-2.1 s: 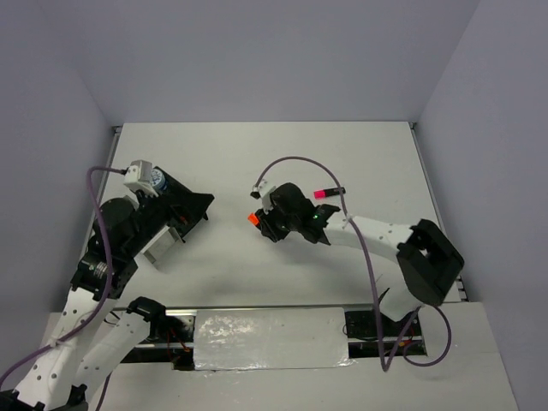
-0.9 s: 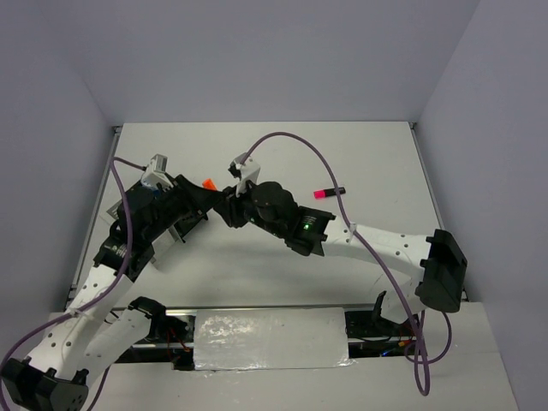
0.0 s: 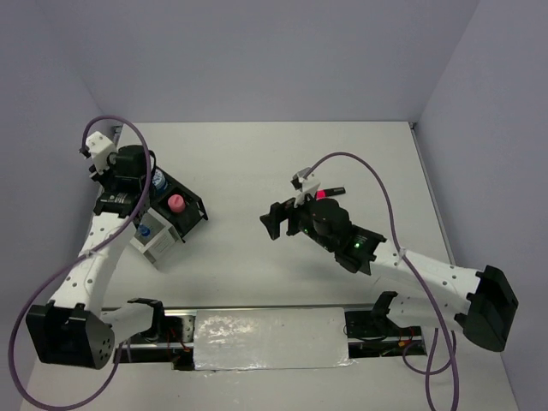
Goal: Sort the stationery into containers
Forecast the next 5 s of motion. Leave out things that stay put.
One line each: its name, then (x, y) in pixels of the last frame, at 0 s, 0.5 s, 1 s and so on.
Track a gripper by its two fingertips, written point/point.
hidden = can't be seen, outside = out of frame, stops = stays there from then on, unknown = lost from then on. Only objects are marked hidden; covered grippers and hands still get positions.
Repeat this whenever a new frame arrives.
blue-capped black highlighter: hidden (318, 226) (318, 226) (318, 226) (318, 226) (318, 226) hidden (296, 219) (267, 217) (258, 219) (241, 201)
robot's left gripper: (106, 181)/(111, 177) (105, 195)/(109, 190) (100, 209)/(124, 187) (137, 187)/(168, 177) (149, 197)/(179, 190) (152, 196)/(182, 191) (154, 196)/(183, 192) (185, 189)/(206, 187) (237, 193)/(254, 191) (251, 201)/(263, 199) (232, 174)/(237, 174)
robot's right gripper: (262, 215)/(288, 202) (273, 211)/(299, 198) (275, 213)/(301, 201) (306, 215)/(334, 208) (315, 216)/(338, 203) (310, 235)/(328, 221) (310, 234)/(316, 229) (305, 235)/(312, 231) (262, 224)/(270, 221) (253, 222)/(261, 219) (247, 218)/(274, 207)

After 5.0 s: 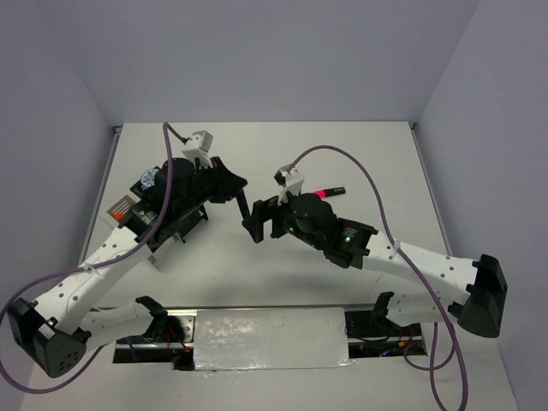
pink-capped black highlighter: (330, 193) (330, 193) (330, 193) (330, 193) (330, 193) (330, 193) (327, 193) (319, 193) (277, 182) (245, 193) (234, 193)
robot's left gripper: (239, 179)/(244, 179) (93, 188)/(97, 183) (92, 199)/(97, 192) (87, 205)/(107, 178) (133, 194)/(162, 181) (149, 201)/(177, 192) (154, 200)/(182, 193) (154, 200)/(182, 193) (177, 184)/(198, 177) (211, 185)/(226, 175) (227, 188)/(241, 180)
robot's right gripper: (244, 219)/(271, 207) (276, 219)/(303, 210) (277, 229)/(303, 218) (289, 213)/(316, 209) (314, 203)/(340, 194) (317, 194)/(332, 172) (330, 201)/(340, 182) (324, 199)/(327, 193) (279, 192)/(286, 188) (246, 205)/(255, 202) (232, 203)/(241, 199)

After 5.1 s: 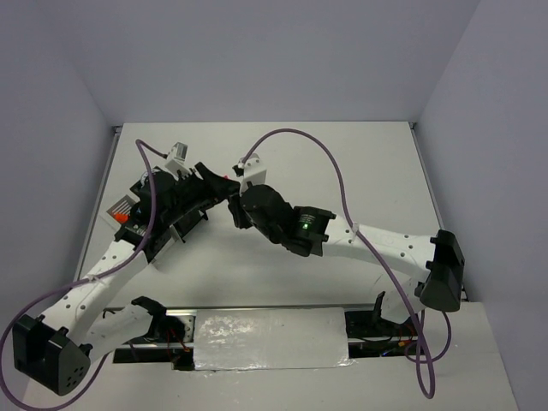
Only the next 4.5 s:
pink-capped black highlighter: (232, 193) (218, 186) hidden hidden hidden (123, 217) stops
robot's left gripper: (231, 186)/(239, 182) (175, 159)/(182, 156) (95, 184)/(100, 178) (91, 198)/(96, 192) (91, 201)/(106, 184) (90, 185)/(117, 162) (108, 208)/(143, 196) (92, 245)/(129, 234) (75, 259)/(113, 247) (76, 257)/(114, 246)
robot's right gripper: (230, 205)/(239, 201) (248, 218)/(275, 207) (260, 227)/(286, 214) (267, 231)/(292, 217) (264, 234)/(288, 219) (276, 231)/(301, 216) (360, 198)/(394, 193) (401, 223)/(433, 218) (403, 229)/(434, 223) (403, 231)/(434, 226)

